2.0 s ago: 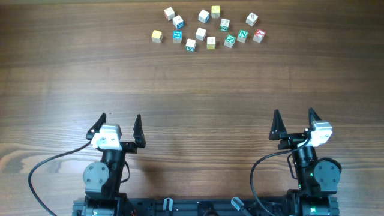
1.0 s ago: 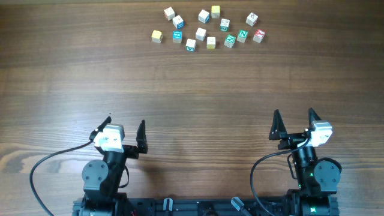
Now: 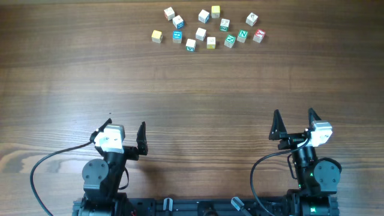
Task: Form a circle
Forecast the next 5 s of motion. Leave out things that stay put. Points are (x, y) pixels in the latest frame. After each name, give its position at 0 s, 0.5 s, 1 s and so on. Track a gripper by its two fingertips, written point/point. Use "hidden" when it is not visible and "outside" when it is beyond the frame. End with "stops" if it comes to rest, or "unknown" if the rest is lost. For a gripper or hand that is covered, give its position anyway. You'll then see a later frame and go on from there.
robot's left gripper: (112, 120)/(143, 123) (104, 118)/(137, 120) (95, 73)/(133, 75) (143, 24)/(177, 29) (165, 27)/(192, 30) (167, 27)/(193, 28) (171, 34)/(189, 34) (168, 36)/(181, 36) (170, 38)/(178, 37) (159, 13)/(167, 13) (158, 58)/(165, 59)

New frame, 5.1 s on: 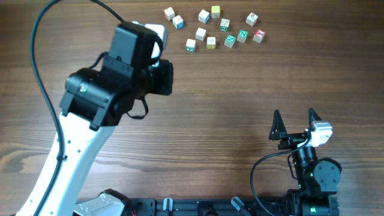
robot's left gripper: (161, 69)/(169, 69) (179, 95)/(185, 95) (187, 98)/(193, 97) (184, 92)/(191, 91) (199, 104)/(208, 104) (184, 97)/(192, 96) (181, 95)/(189, 94) (181, 97)/(193, 95) (175, 99)/(201, 94) (175, 100)/(201, 96) (173, 86)/(202, 84)

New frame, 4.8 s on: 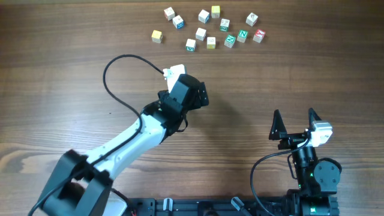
robot's left gripper: (175, 92)/(202, 87) (167, 52)/(198, 52) (173, 11)/(204, 12) (180, 40)/(205, 42) (185, 45)/(203, 47) (189, 48)/(196, 48) (186, 35)/(192, 35) (182, 27)/(189, 28) (189, 60)/(195, 61) (205, 89)/(211, 91) (200, 95)/(207, 96)

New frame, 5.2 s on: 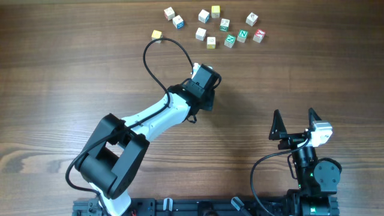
robot's left gripper: (199, 94)/(206, 96) (197, 96)/(204, 98) (195, 96)/(206, 98) (196, 93)/(207, 96) (201, 91)/(213, 94) (211, 98)/(222, 102) (208, 105)/(218, 108) (206, 105)/(216, 108) (206, 105)/(214, 108) (208, 107)/(210, 107) (209, 108)/(209, 108)

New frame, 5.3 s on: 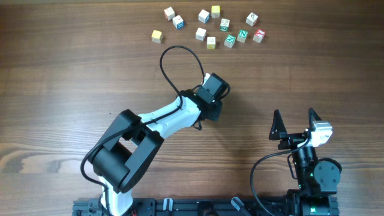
robot's left gripper: (209, 107)/(209, 107) (215, 103)/(215, 103) (210, 100)/(210, 100) (208, 102)/(208, 102) (205, 104)/(205, 104) (203, 104)/(203, 104) (202, 103)/(202, 103) (207, 99)/(207, 99) (130, 62)/(152, 61) (79, 98)/(108, 78) (85, 101)/(107, 77)
robot's right gripper: (277, 111)/(309, 109) (277, 111)/(309, 109) (277, 111)/(309, 109) (277, 111)/(309, 109) (277, 111)/(309, 109) (277, 111)/(309, 109) (277, 111)/(309, 109) (277, 111)/(309, 109) (277, 111)/(309, 109) (283, 108)/(303, 112) (285, 106)/(285, 114)

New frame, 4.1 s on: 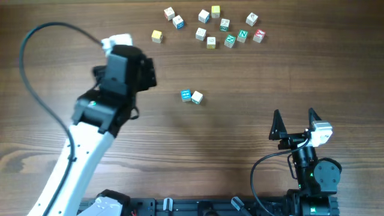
robot's left gripper: (107, 70)/(142, 64) (77, 100)/(103, 77) (85, 101)/(107, 77) stops
robot's right gripper: (277, 111)/(309, 109) (286, 106)/(299, 113) (275, 109)/(280, 117) (266, 80)/(288, 90) (241, 48)/(267, 56) (224, 11)/(250, 18) (218, 21)/(240, 28) (222, 36)/(238, 45) (226, 40)/(234, 44) (238, 15)/(248, 18) (191, 75)/(200, 75)

